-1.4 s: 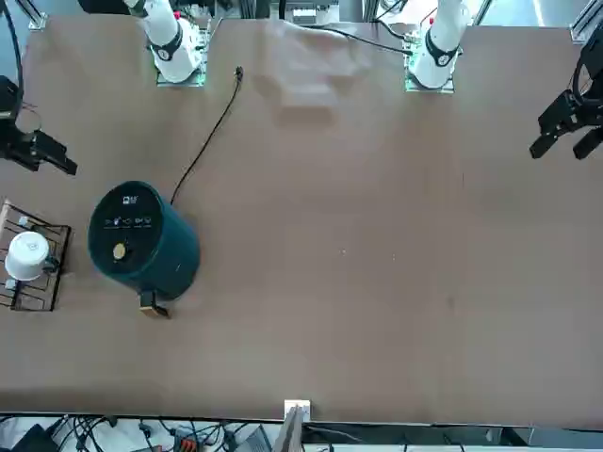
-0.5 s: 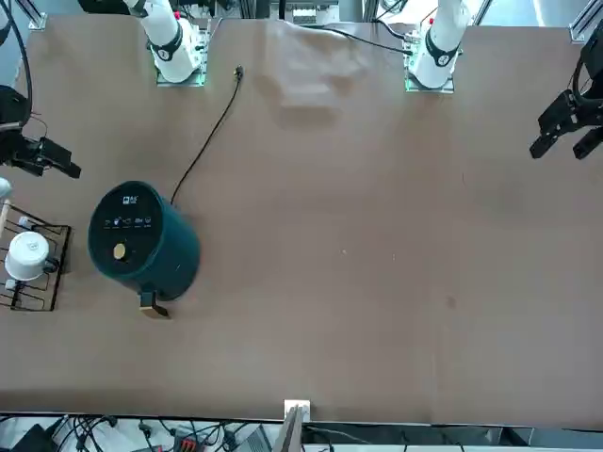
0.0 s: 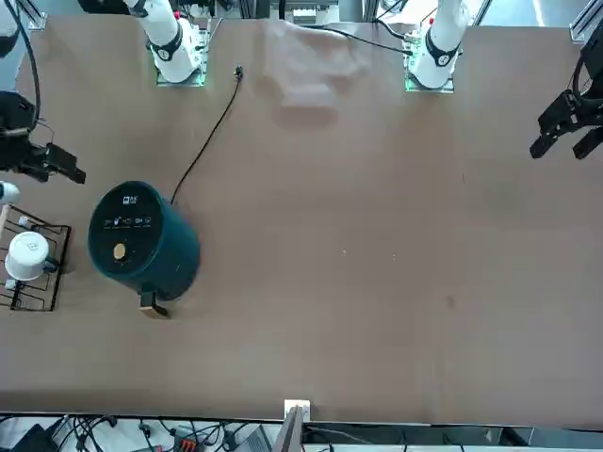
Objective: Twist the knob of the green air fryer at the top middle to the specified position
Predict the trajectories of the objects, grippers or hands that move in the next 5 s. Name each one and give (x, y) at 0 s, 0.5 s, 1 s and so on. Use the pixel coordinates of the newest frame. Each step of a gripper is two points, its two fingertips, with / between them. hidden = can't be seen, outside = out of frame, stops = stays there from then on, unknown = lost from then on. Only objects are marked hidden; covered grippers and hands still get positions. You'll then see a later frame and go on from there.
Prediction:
left gripper: (83, 181)/(44, 180) (100, 199)/(62, 199) (116, 217)/(79, 219) (133, 235)/(97, 238) (135, 240)/(99, 243) (132, 243)/(98, 246) (132, 245)/(98, 248) (136, 249)/(102, 251) (129, 250)/(111, 252) stops

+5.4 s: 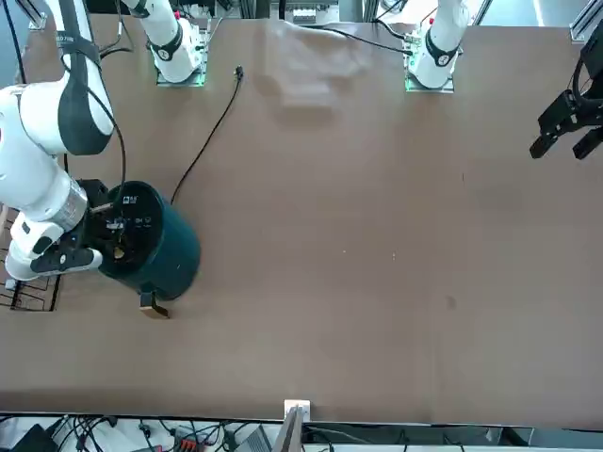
left gripper: (126, 250)/(114, 252) (125, 248)/(114, 253) (124, 246)/(115, 254) (123, 245)/(116, 255) (128, 239)/(111, 259) (130, 234)/(108, 260) (128, 232)/(106, 258) (127, 222)/(102, 247) (114, 203)/(80, 215) (94, 189)/(55, 188) (68, 175)/(27, 166)

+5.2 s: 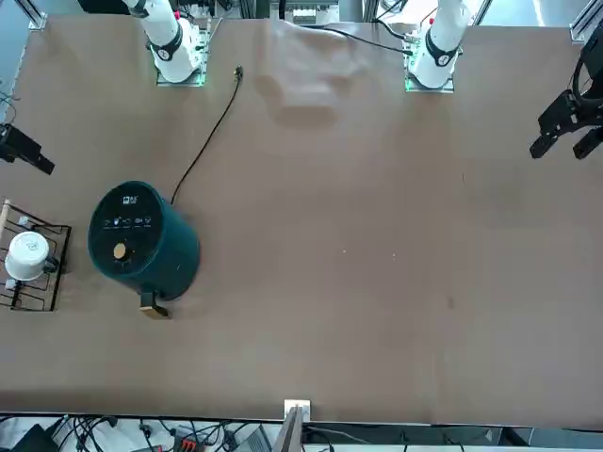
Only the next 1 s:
left gripper: (51, 171)/(10, 160) (51, 159)/(11, 149) (64, 155)/(24, 148)

